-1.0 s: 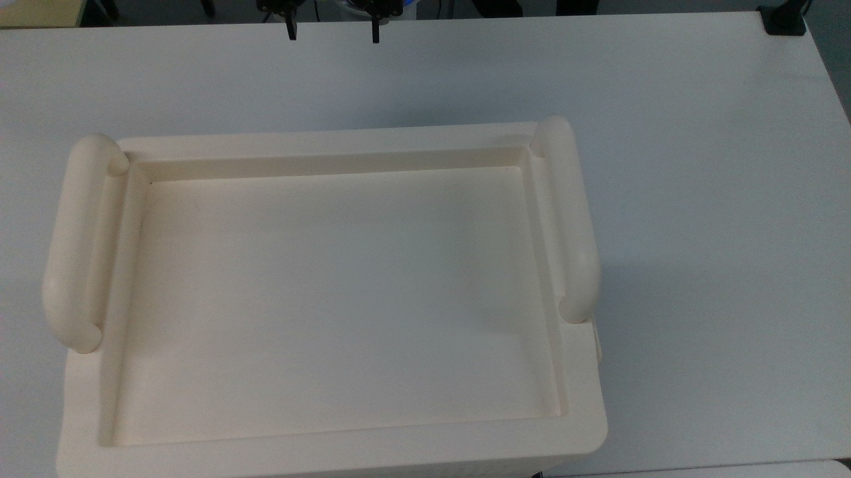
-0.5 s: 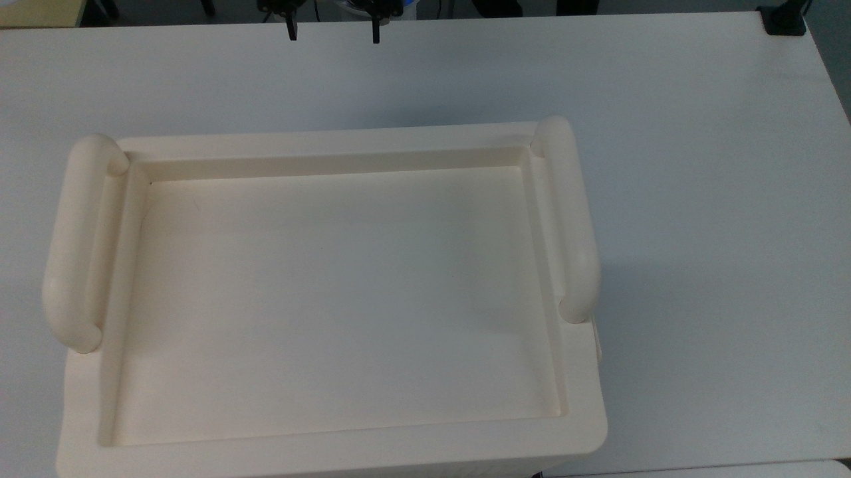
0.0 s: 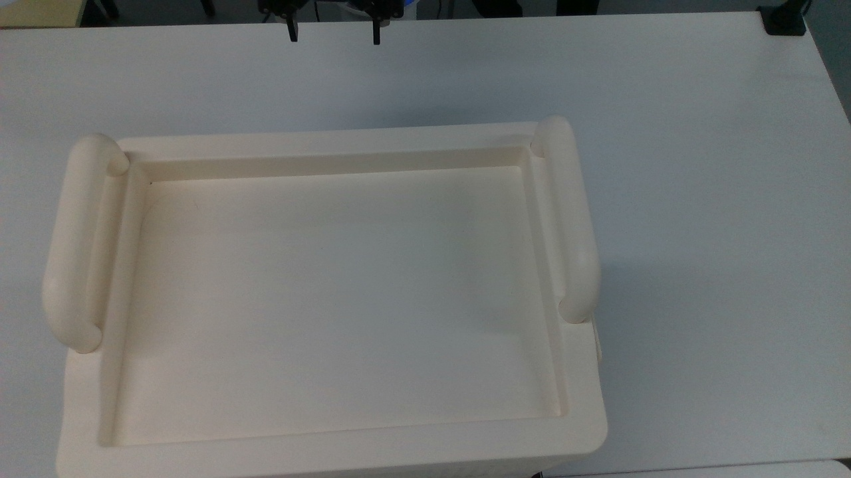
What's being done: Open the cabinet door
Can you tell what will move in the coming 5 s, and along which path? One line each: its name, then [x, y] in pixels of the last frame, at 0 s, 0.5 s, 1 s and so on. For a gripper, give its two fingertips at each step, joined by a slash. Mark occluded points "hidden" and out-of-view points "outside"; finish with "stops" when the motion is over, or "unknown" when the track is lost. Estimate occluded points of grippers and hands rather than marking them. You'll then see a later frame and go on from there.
cream cabinet door: hidden hidden hidden hidden hidden hidden hidden [340, 145] [319, 124] [294, 109] [277, 102]
gripper: [301, 39]/[375, 41] [316, 70]/[396, 70] [375, 143]/[463, 138] [401, 152]/[490, 147] [419, 184]/[487, 181] [442, 189]/[478, 187] [460, 187]/[474, 186] [425, 135]/[453, 135] [341, 50]/[419, 52] outside [348, 16]/[438, 10]

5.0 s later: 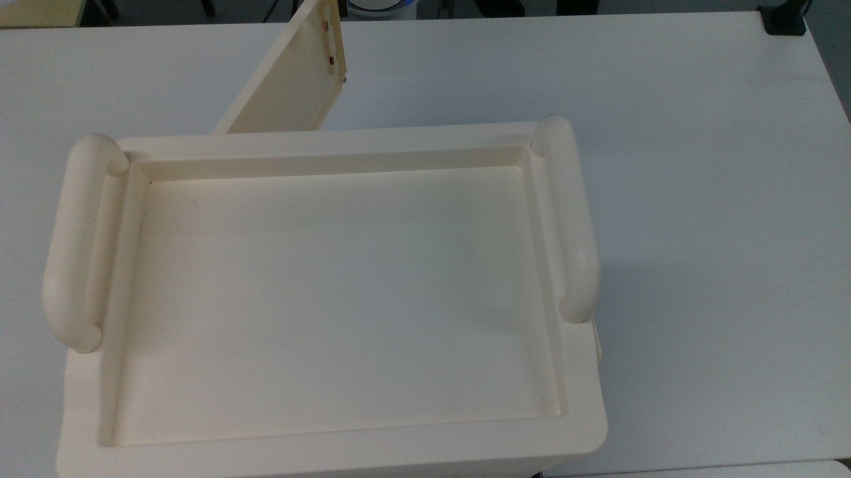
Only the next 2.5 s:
cream cabinet door: [278, 102] [227, 93] [221, 93] stops
gripper: [347, 14]/[438, 7] [269, 52]/[352, 48] [264, 59]/[343, 53] [276, 61]/[353, 61] [317, 73]/[391, 77] [321, 70]/[395, 75]

